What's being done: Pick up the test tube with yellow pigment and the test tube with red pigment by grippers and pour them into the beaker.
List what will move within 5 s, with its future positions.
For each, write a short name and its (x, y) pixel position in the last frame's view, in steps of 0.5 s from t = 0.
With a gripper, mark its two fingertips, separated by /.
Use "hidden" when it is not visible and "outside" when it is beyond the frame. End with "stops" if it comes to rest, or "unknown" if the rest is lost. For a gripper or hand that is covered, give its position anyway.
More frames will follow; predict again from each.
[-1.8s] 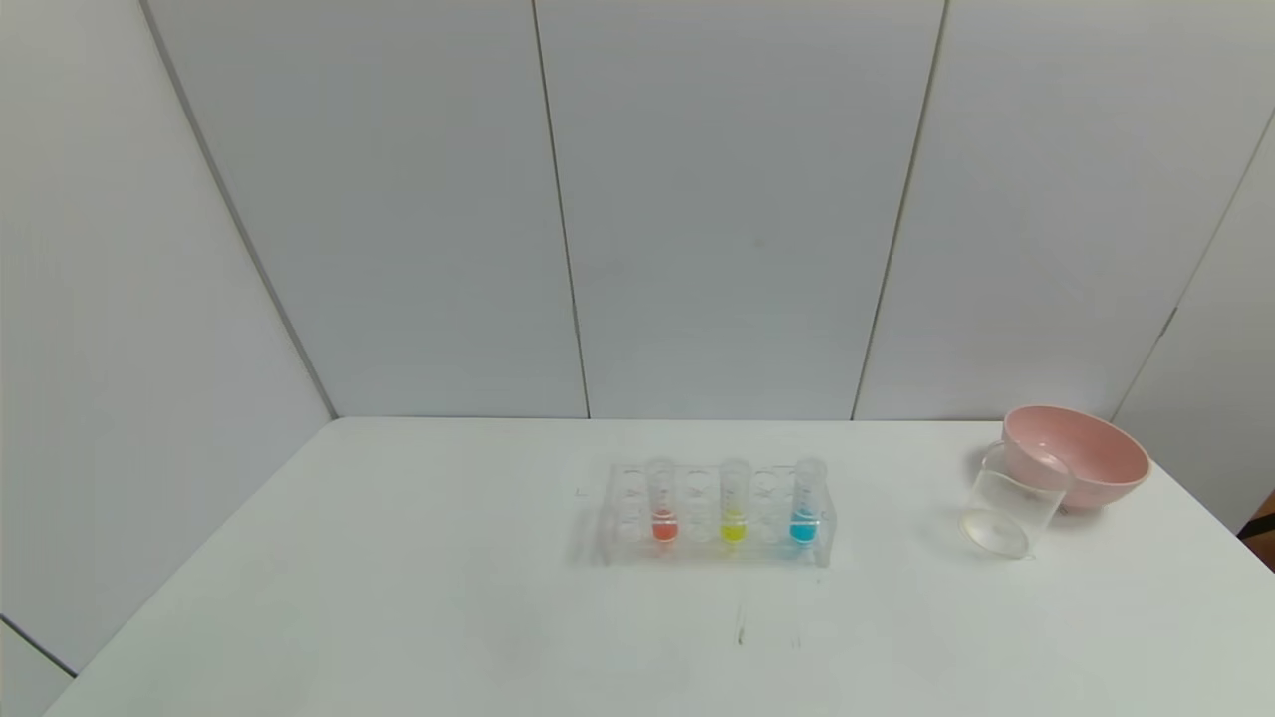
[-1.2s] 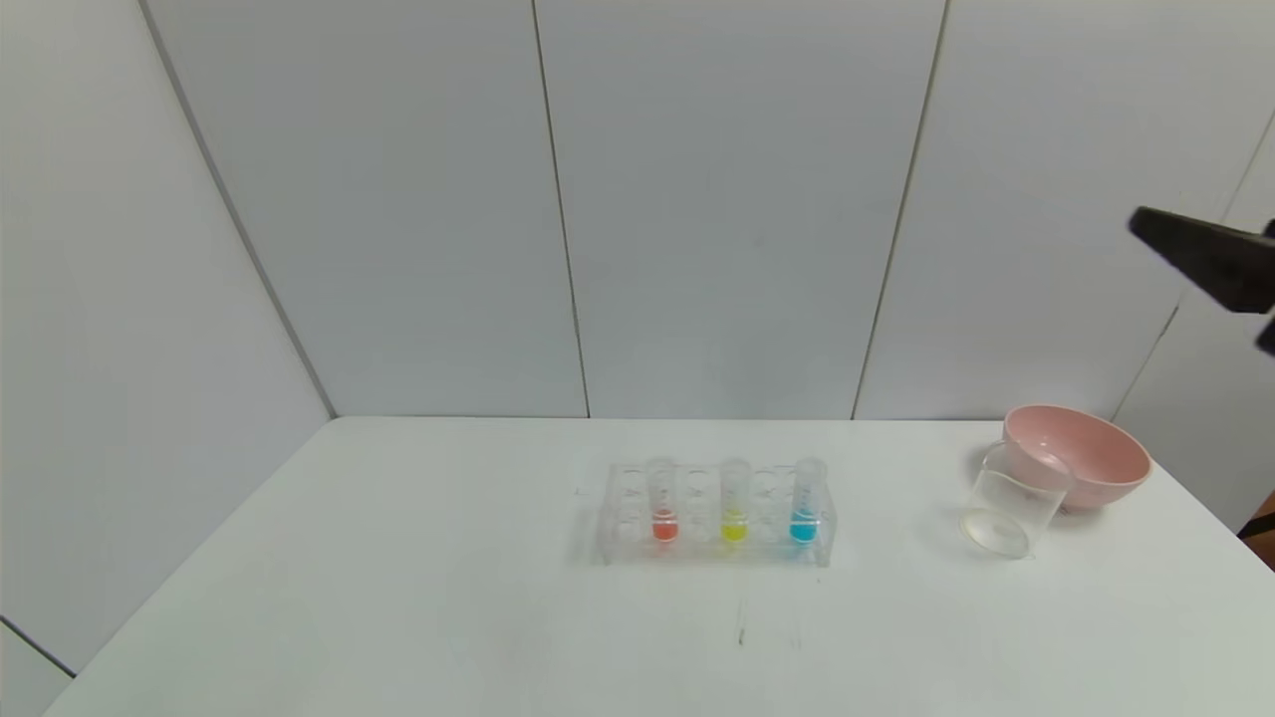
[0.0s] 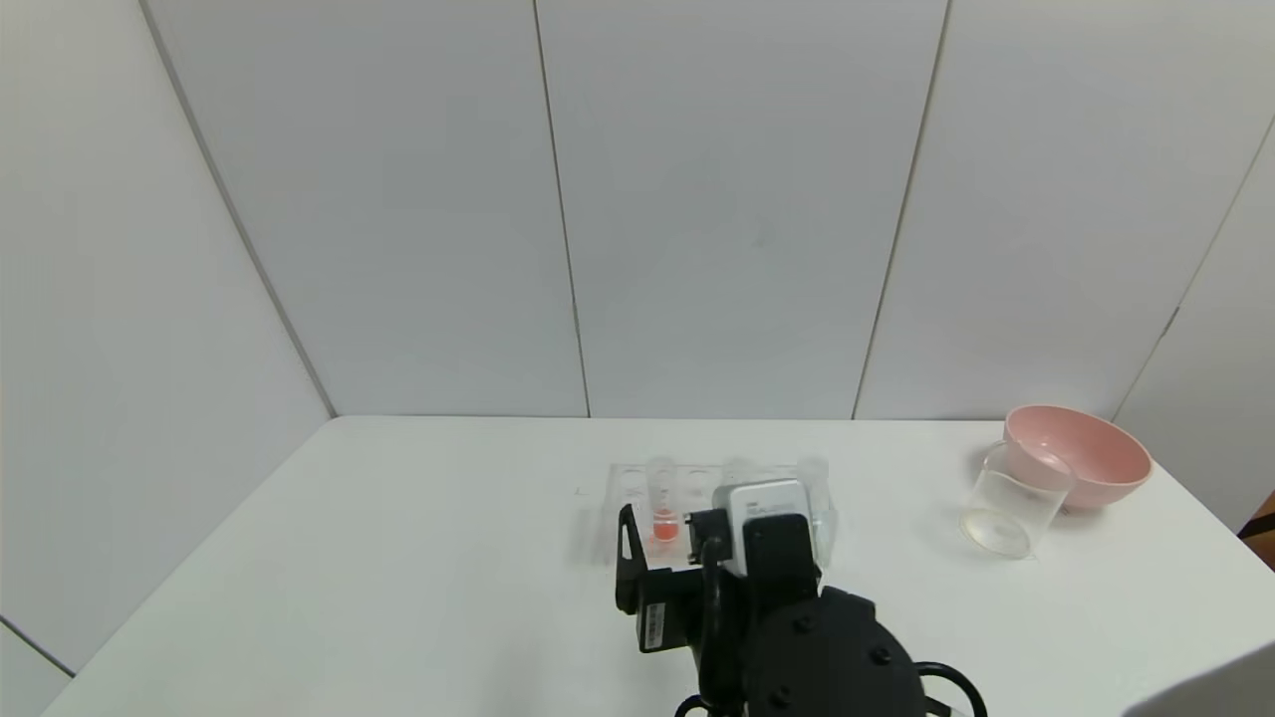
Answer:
test tube with red pigment: (663, 506) (663, 506) (663, 506) hidden hidden hidden hidden hidden (772, 365) (948, 360) (1123, 355)
robot's right gripper: (636, 510)/(756, 498) (614, 513)/(715, 500) (623, 501)/(715, 490) (616, 489)/(704, 479) (633, 484)/(680, 478) (641, 476)/(666, 473) (632, 448)/(658, 445) (640, 374)/(669, 373) (757, 315)/(787, 316) (977, 260)/(1008, 260) (1149, 305)/(1180, 301)

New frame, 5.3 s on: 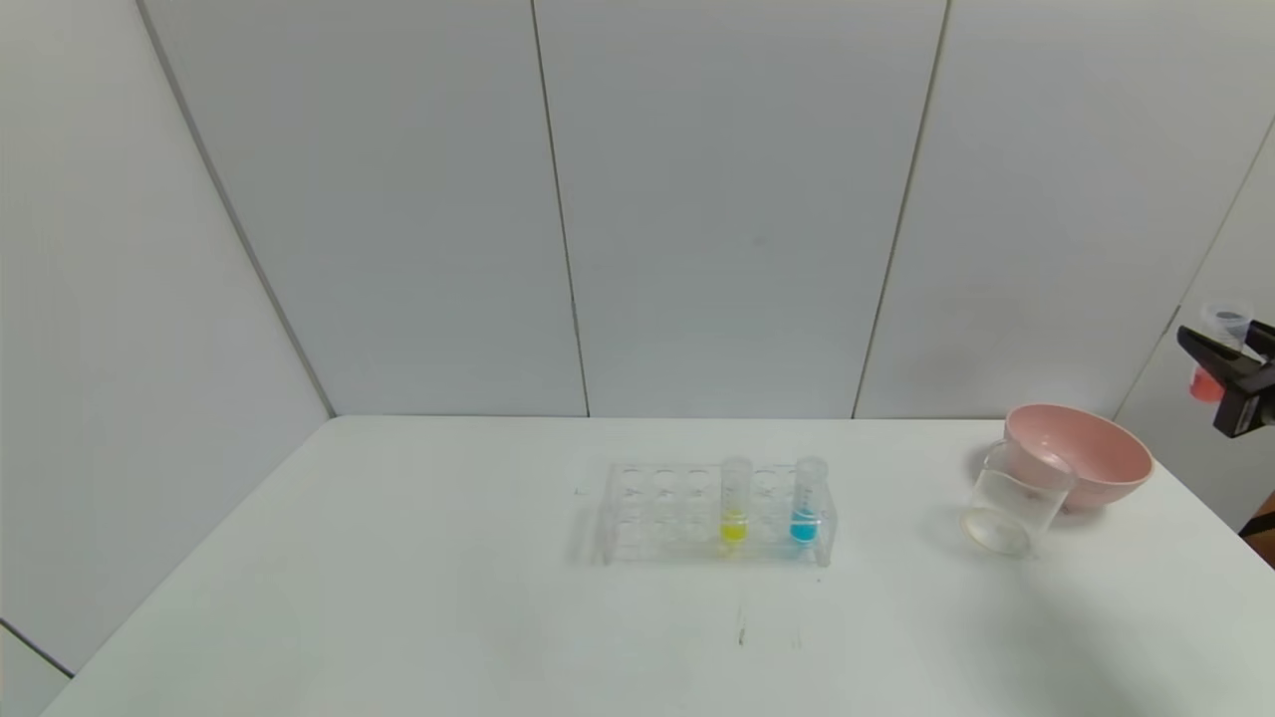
test tube with red pigment: (1217, 353) (1179, 390) (1142, 392) (1131, 404) (1136, 412) (1121, 412) (1116, 412) (1117, 411) (1111, 407) (1106, 406) (1111, 391)
robot's right gripper: (1189, 336)/(1219, 324) (1146, 384)/(1171, 365) (1113, 394)/(1134, 372) (1098, 411)/(1115, 387) (1112, 415)/(1126, 391) (1095, 419)/(1107, 395) (1099, 418)/(1109, 394) (1102, 417)/(1110, 394) (1100, 413)/(1107, 390) (1093, 410)/(1100, 388) (1086, 392)/(1098, 369)

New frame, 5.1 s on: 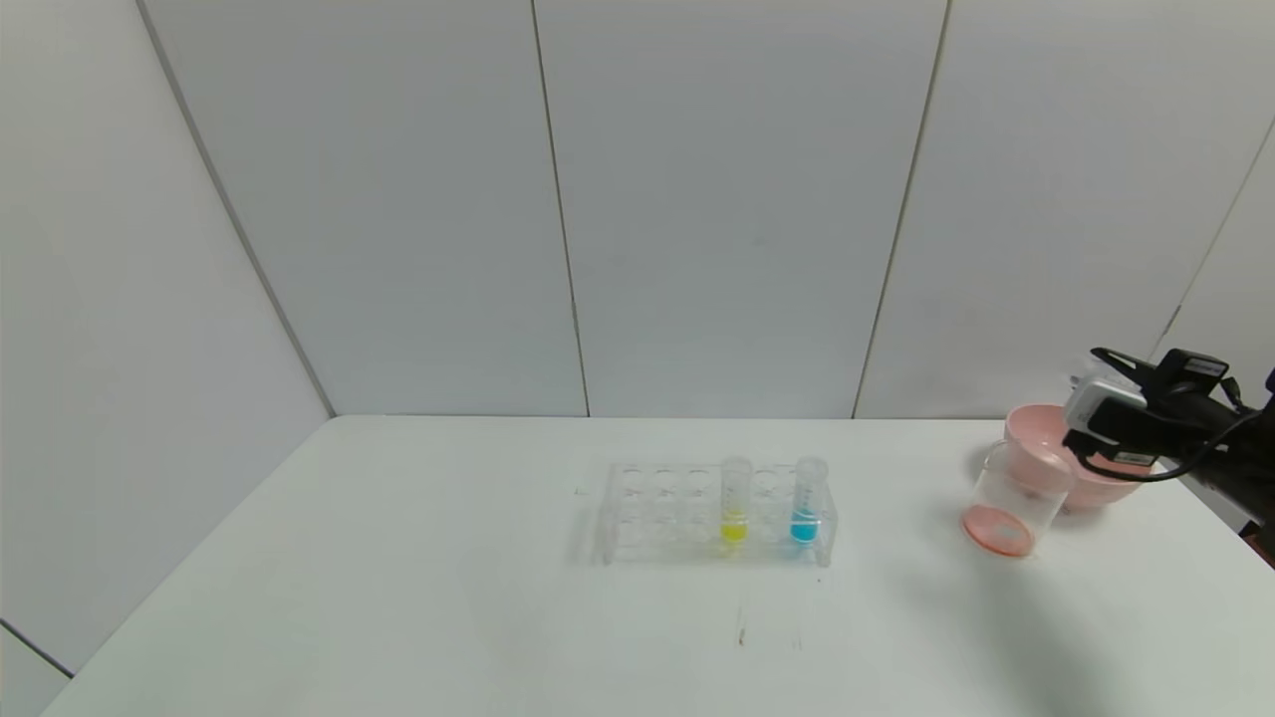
test tube with red pigment: (1112, 388) (1124, 392) (1108, 414) (1060, 452) (1060, 452) (1060, 452) hidden hidden (1060, 452) stops
robot's right gripper: (1084, 383)/(1098, 360) (1090, 357)/(1117, 348) (1109, 391)/(1135, 391) (1084, 401)/(1143, 403) (1096, 354)/(1179, 355) (1086, 233)/(1180, 257) (960, 285)/(1081, 308) (836, 438)/(966, 421) (754, 513)/(876, 485) (724, 522)/(832, 505) (716, 496)/(812, 487)

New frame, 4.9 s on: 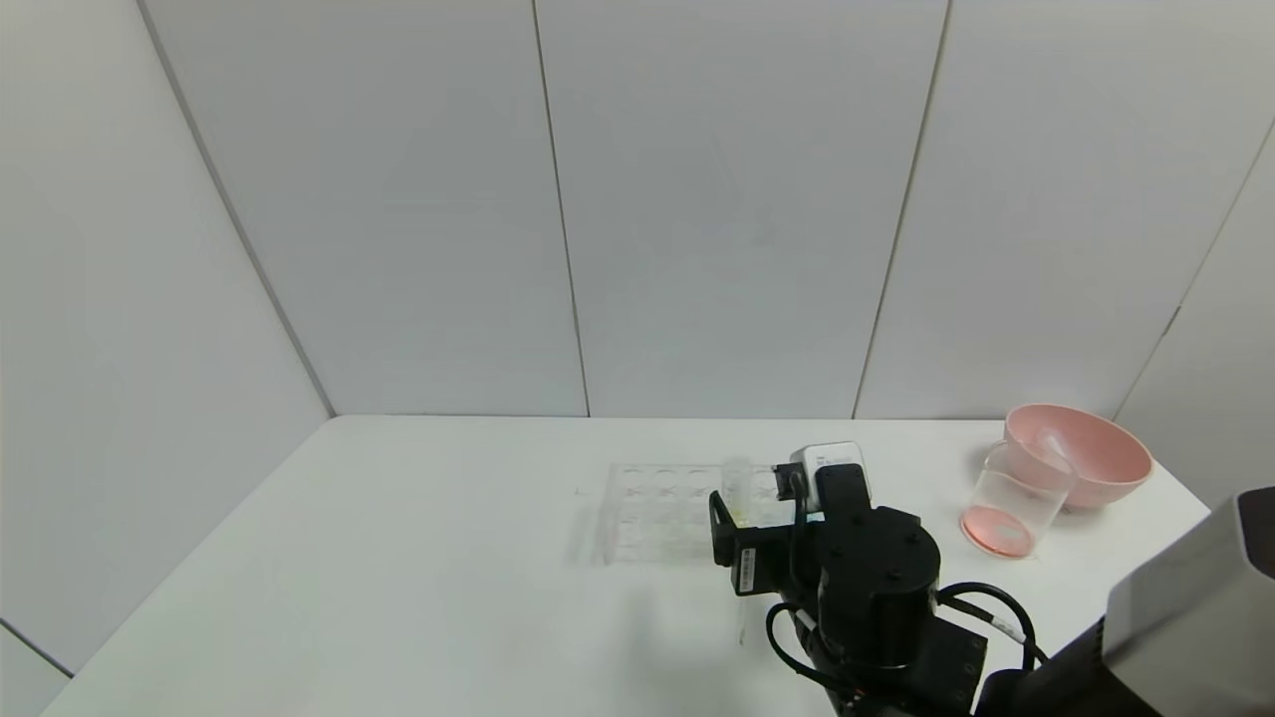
test tube with yellow pigment: (735, 506) (735, 506) (735, 506) (735, 506) (735, 501) (737, 479) (750, 430) (848, 358) (1006, 302) (1096, 323) (1166, 334)
robot's right gripper: (722, 496)/(820, 488) (697, 496)/(789, 486) (693, 494)/(781, 483) (721, 484)/(751, 481) (724, 482)/(747, 480) (726, 460)/(750, 457) (728, 403)/(753, 401) (818, 308)/(848, 307) (1025, 275)/(1058, 276) (1090, 298)/(1122, 299) (1164, 308)/(1197, 301)

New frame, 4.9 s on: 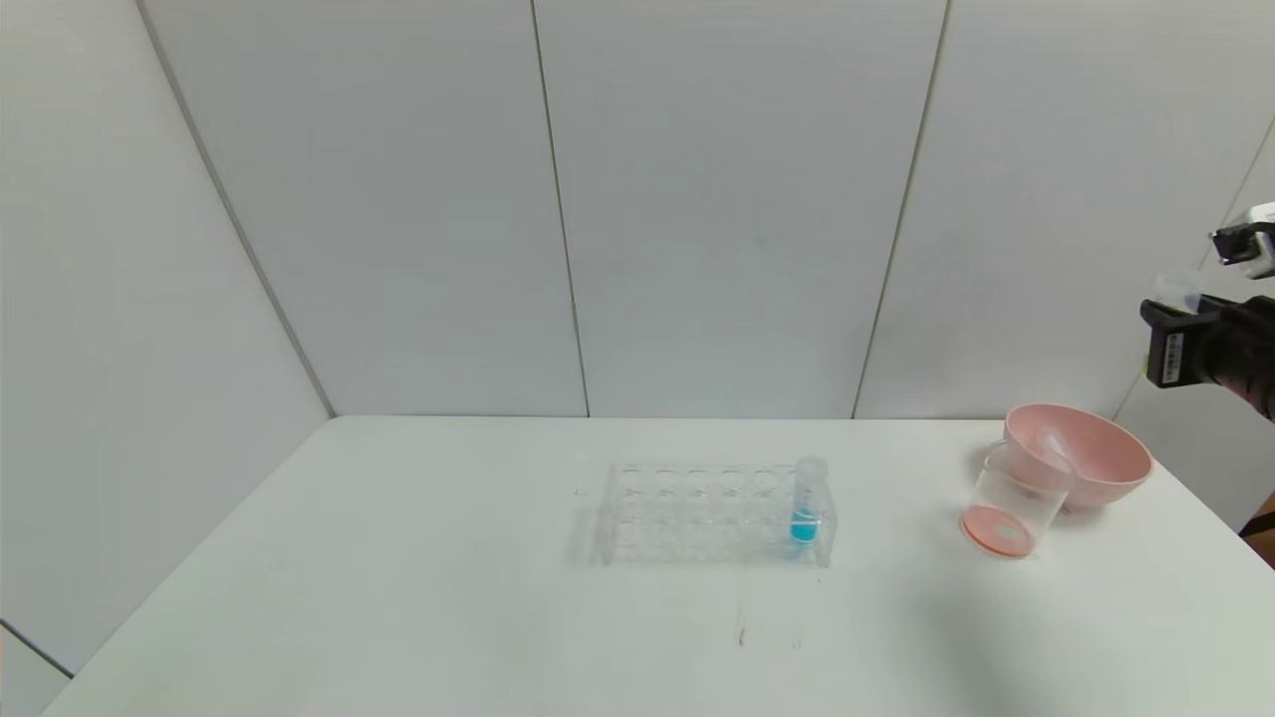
test tube with yellow pigment: (1167, 331) (1160, 355) (1153, 380) (1143, 403) (1137, 407) (1131, 411) stops
robot's right gripper: (1159, 309)/(1192, 303) (1141, 329)/(1173, 316) (1129, 376)/(1156, 360) (1123, 402)/(1146, 383) (1118, 409)/(1137, 388) stops

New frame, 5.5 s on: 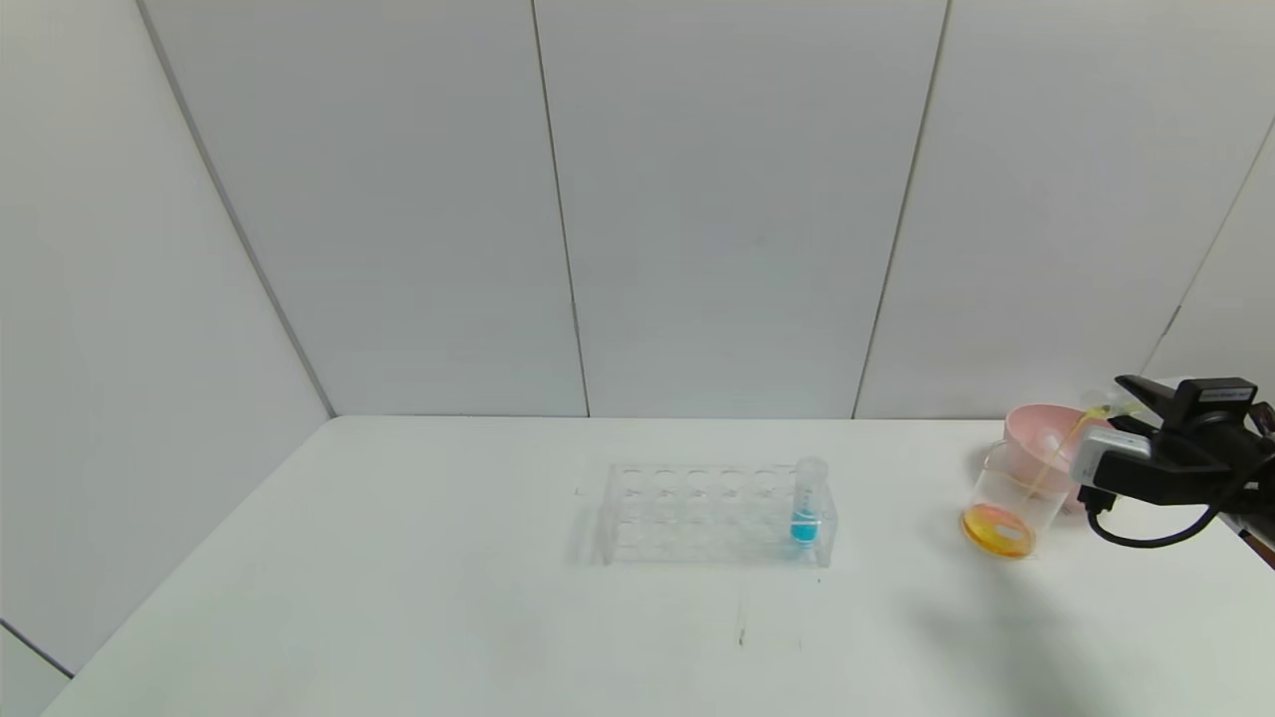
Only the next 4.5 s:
test tube with yellow pigment: (1124, 402) (1122, 399) (1120, 396) (1127, 378) (1104, 386) (1101, 401) (1094, 420) (1085, 440) (1076, 460) (1076, 460)
robot's right gripper: (1116, 410)/(1124, 387) (1108, 409)/(1116, 387) (1108, 411)/(1115, 388) (1108, 364)/(1132, 346) (1098, 370)/(1123, 370) (1099, 384)/(1126, 388) (1080, 387)/(1147, 396) (1151, 284)/(1250, 294) outside outside

